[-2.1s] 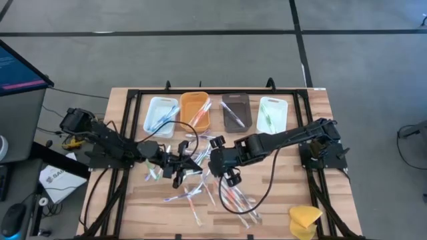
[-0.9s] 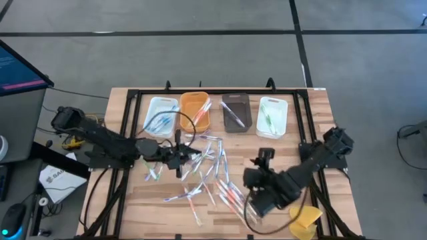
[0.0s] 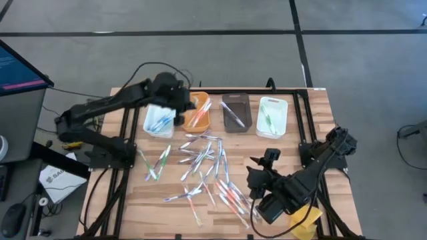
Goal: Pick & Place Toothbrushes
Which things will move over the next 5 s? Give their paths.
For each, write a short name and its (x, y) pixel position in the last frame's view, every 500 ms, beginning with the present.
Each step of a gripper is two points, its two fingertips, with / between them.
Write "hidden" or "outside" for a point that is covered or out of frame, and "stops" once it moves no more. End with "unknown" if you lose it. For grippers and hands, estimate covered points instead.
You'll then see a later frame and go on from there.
robot's left gripper: (196, 107)/(196, 108) (197, 100)/(197, 101) (198, 105)/(198, 105) (195, 102)/(197, 105) (194, 93)/(196, 99) (178, 123)/(177, 130) (179, 134)/(177, 142) (185, 134)/(183, 141) stops
robot's right gripper: (247, 166)/(250, 158) (247, 165)/(250, 157) (247, 165)/(250, 156) (246, 163)/(250, 155) (252, 153)/(255, 144) (268, 147)/(272, 139) (244, 168)/(247, 160) (222, 170)/(225, 162) (223, 172)/(228, 161) stops

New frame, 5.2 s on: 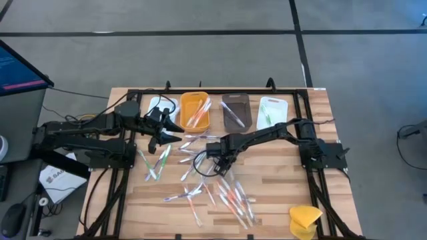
blue toothbrush: (220, 159) (231, 162) (235, 159) (234, 151) (213, 151) (209, 150) (209, 148) (209, 147) (209, 147) (209, 147) (184, 124)
robot's left gripper: (185, 132)/(182, 139) (185, 132)/(182, 139) (185, 131)/(182, 139) (186, 137)/(183, 145) (190, 142)/(188, 151) (200, 143)/(198, 152) (206, 140)/(202, 154) (214, 145)/(210, 158) (214, 148)/(213, 151) (213, 148)/(213, 149) (189, 121)/(189, 121)
robot's right gripper: (226, 167)/(229, 163) (228, 164)/(228, 164) (238, 160)/(238, 160) (240, 153)/(241, 152) (213, 150)/(213, 150) (210, 146)/(211, 146) (210, 147)/(210, 146) (211, 146)/(211, 145) (212, 147)/(212, 146) (218, 158)/(222, 147) (240, 168)/(246, 156)

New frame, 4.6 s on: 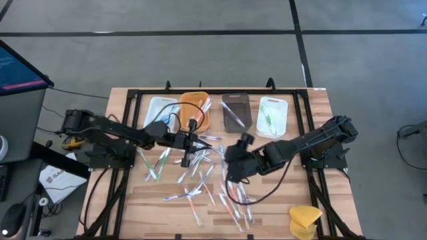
blue toothbrush: (209, 147) (178, 118) (167, 116) stops
robot's left gripper: (212, 147)/(212, 147) (182, 114)/(182, 114) (166, 106)/(166, 106) (168, 107)/(169, 107) (168, 112)/(168, 113) (168, 111)/(169, 114) (163, 104)/(166, 110) (174, 108)/(176, 115) (182, 130)/(180, 138) (181, 137)/(179, 145) (181, 139)/(178, 147)
robot's right gripper: (225, 159)/(230, 147) (241, 170)/(247, 158) (246, 159)/(253, 148) (246, 159)/(253, 148) (246, 159)/(253, 147) (246, 159)/(253, 147) (245, 159)/(252, 148) (230, 152)/(236, 140) (213, 148)/(215, 136) (211, 148)/(212, 137) (211, 141)/(213, 130)

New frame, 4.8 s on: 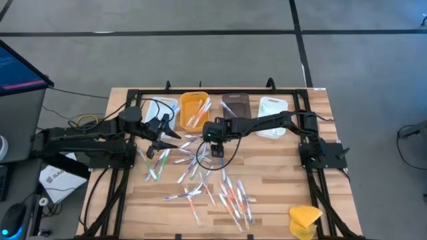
purple toothbrush: (204, 137) (204, 137) (204, 137) (203, 138) (204, 141) (212, 142) (226, 127) (240, 111) (249, 100) (239, 105) (238, 110)
green toothbrush: (199, 161) (199, 161) (199, 161) (199, 161) (199, 162) (201, 163) (202, 166) (203, 169) stops
robot's right gripper: (211, 144)/(213, 133) (213, 144)/(214, 133) (212, 146)/(213, 135) (213, 146)/(214, 141) (214, 147)/(214, 146) (219, 146)/(219, 144) (233, 143)/(233, 141) (242, 120)/(243, 119) (257, 111)/(258, 110) (245, 115)/(247, 114) (243, 118)/(245, 117)

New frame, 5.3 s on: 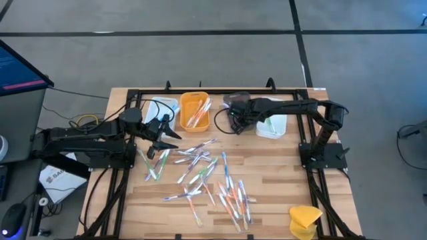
robot's left gripper: (182, 139)/(179, 147) (182, 139)/(179, 147) (181, 142)/(178, 150) (178, 160)/(173, 167) (178, 161)/(173, 168) (175, 158)/(169, 166) stops
robot's right gripper: (242, 120)/(246, 117) (242, 120)/(248, 113) (224, 150)/(223, 140) (208, 169)/(205, 159) (195, 175)/(190, 166) (195, 169)/(190, 161) (195, 168)/(190, 161) (197, 166)/(194, 161) (197, 163)/(197, 162) (198, 164)/(198, 163) (201, 162)/(200, 161)

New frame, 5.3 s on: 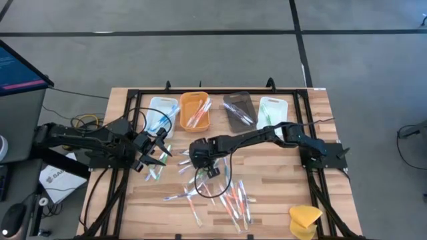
purple toothbrush: (195, 163) (209, 153) (223, 144) (238, 134) (246, 122) (255, 109) (257, 103) (250, 104) (243, 106) (238, 109) (239, 111)
robot's left gripper: (172, 157)/(166, 165) (172, 157)/(166, 165) (172, 157)/(166, 165) (172, 157)/(166, 165) (173, 152)/(168, 160) (178, 132)/(177, 140) stops
robot's right gripper: (201, 162)/(200, 161) (205, 158)/(205, 157) (217, 152)/(217, 151) (247, 136)/(247, 135) (269, 120)/(269, 120) (266, 116)/(267, 115) (258, 115)/(259, 114) (245, 110)/(246, 109) (240, 110)/(241, 109) (241, 114)/(242, 113) (239, 115)/(245, 111)

